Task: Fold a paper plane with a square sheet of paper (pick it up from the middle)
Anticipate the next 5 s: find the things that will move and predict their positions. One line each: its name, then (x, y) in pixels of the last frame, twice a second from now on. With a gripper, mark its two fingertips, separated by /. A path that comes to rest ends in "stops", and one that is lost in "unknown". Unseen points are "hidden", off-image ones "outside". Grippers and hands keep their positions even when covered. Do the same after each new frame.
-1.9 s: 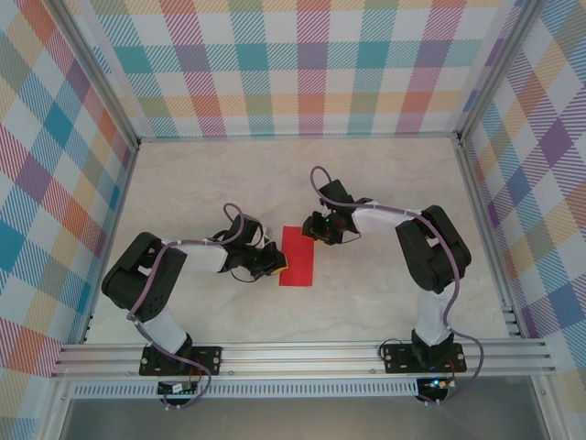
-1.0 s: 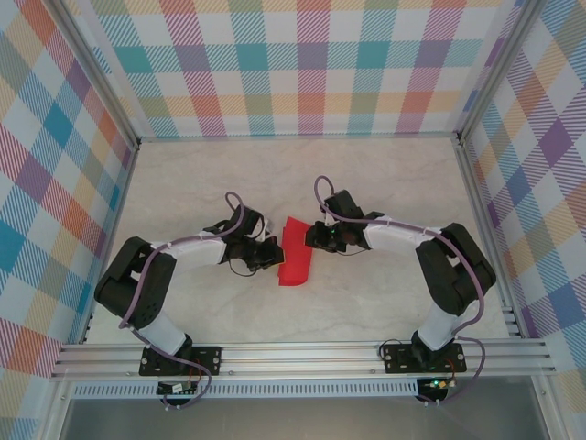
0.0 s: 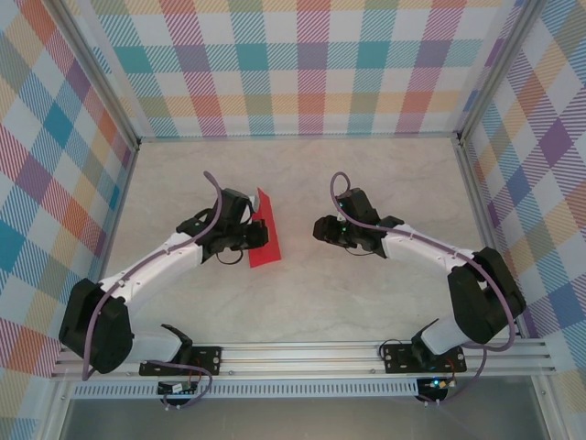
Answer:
red folded paper: (265, 232) (280, 245) stops
robot's left gripper: (266, 236)/(267, 236) (280, 253)/(280, 253) (271, 259)/(271, 259) (271, 262)/(278, 260) (279, 261)/(288, 259) (272, 271)/(283, 268) (277, 266)/(288, 262) (282, 256)/(294, 252) (280, 256)/(292, 252) (282, 257)/(294, 253) (282, 254)/(289, 252)
robot's right gripper: (316, 231)/(326, 234) (312, 239)/(321, 241) (296, 244)/(301, 246) stops

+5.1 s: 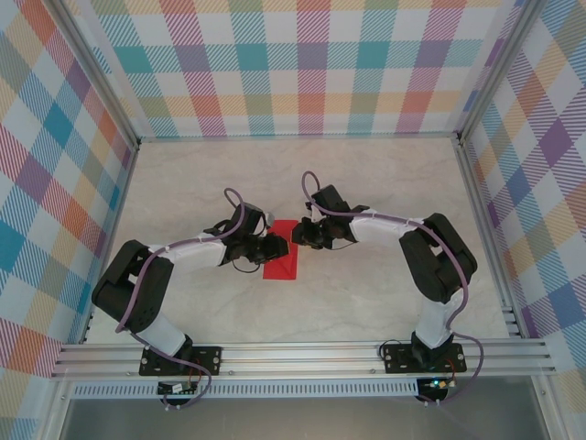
robot's right gripper: (293, 241)/(298, 243) (291, 249)/(297, 251) (292, 250)/(298, 252) (291, 255)/(296, 257) (293, 253)/(294, 253) (294, 250)/(295, 250) (295, 251)/(296, 251) (296, 252)/(298, 252) (295, 252)/(297, 252) (294, 252)/(297, 252) (296, 247)/(300, 248)

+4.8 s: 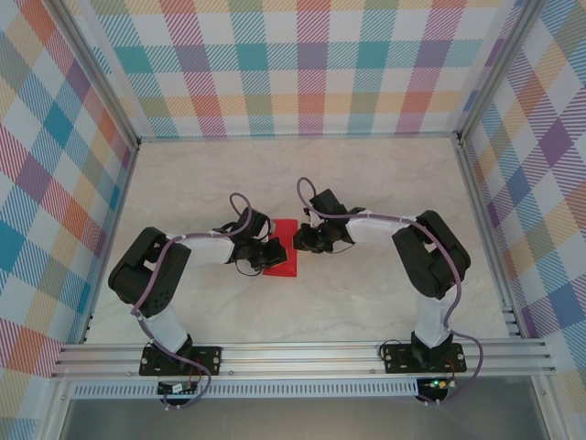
robot's right gripper: (295, 247)/(299, 248) (296, 258)/(298, 258) (291, 265)/(292, 266) (292, 267)/(293, 268) (294, 270)/(295, 270) (294, 269)/(296, 270) (291, 272)/(293, 273) (293, 274)/(295, 275) (295, 276)/(297, 277) (293, 269)/(295, 269) (293, 274)/(295, 274)

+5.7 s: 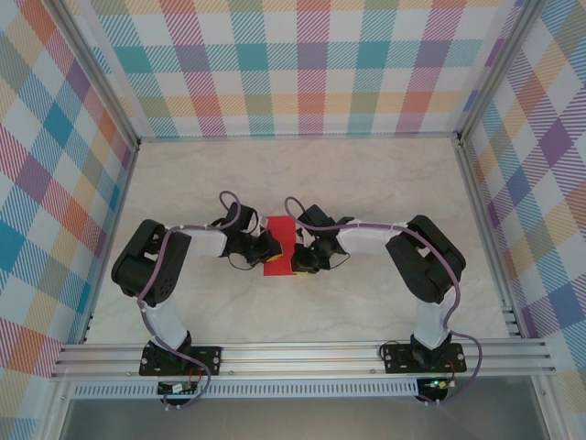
robot's left gripper: (280, 254)/(281, 253) (273, 247)/(274, 247) (259, 240)/(262, 238) (262, 244)/(266, 242) (275, 250)/(277, 249) (275, 250)/(277, 249) (276, 249)/(277, 249) (276, 249)/(277, 249) (276, 249)/(277, 249) (275, 249)/(278, 247) (270, 249)/(275, 246)
robot's right gripper: (295, 271)/(297, 271) (295, 271)/(297, 271) (295, 271)/(297, 271) (293, 263)/(297, 264) (292, 256)/(296, 256) (283, 254)/(287, 254) (281, 259)/(283, 259) (283, 263)/(285, 263) (291, 272)/(293, 272) (294, 265)/(298, 265) (285, 250)/(289, 250)

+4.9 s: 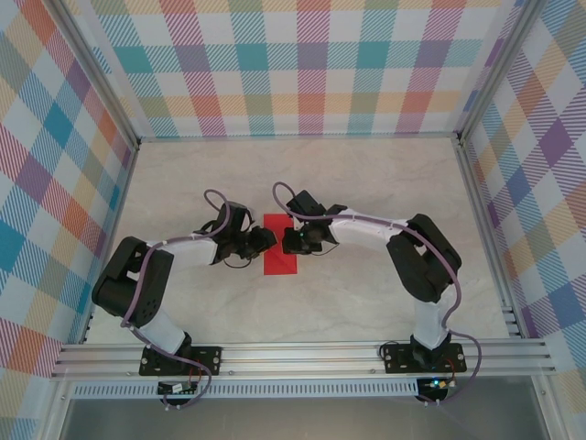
red folded paper: (280, 244) (280, 244) (280, 244) (280, 244) (280, 244) (280, 244) (280, 242) (273, 236) (266, 235) (259, 241) (256, 245)
robot's left gripper: (271, 246)/(277, 242) (270, 251)/(276, 246) (269, 252)/(278, 245) (271, 250)/(279, 244) (269, 252)/(278, 245) (272, 249)/(280, 242) (278, 245)/(283, 241) (274, 243)/(275, 243) (254, 221)/(254, 221) (258, 234)/(259, 234) (279, 245)/(287, 246)
robot's right gripper: (286, 250)/(290, 250) (289, 247)/(293, 247) (291, 247)/(294, 247) (290, 247)/(294, 247) (292, 246)/(296, 246) (292, 245)/(296, 246) (294, 246)/(299, 247) (306, 230)/(323, 235) (330, 231)/(357, 239) (344, 230)/(373, 240) (345, 234)/(374, 244)

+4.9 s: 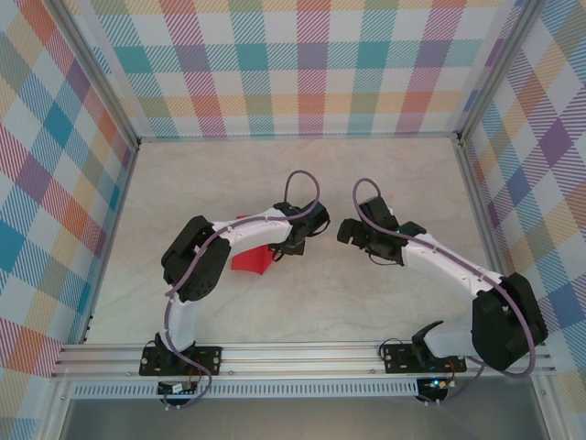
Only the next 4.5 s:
red folded paper: (253, 246) (271, 244) (286, 242) stops
robot's left gripper: (278, 244)/(283, 245) (289, 248)/(302, 250) (274, 231)/(295, 230) (269, 248)/(282, 243) (277, 244)/(284, 241) stops
robot's right gripper: (345, 233)/(374, 243) (344, 234)/(373, 245) (320, 231)/(345, 242) (304, 243)/(325, 255) (302, 251)/(321, 262) (296, 254)/(313, 264) (294, 261)/(308, 270) (294, 265)/(307, 274) stops

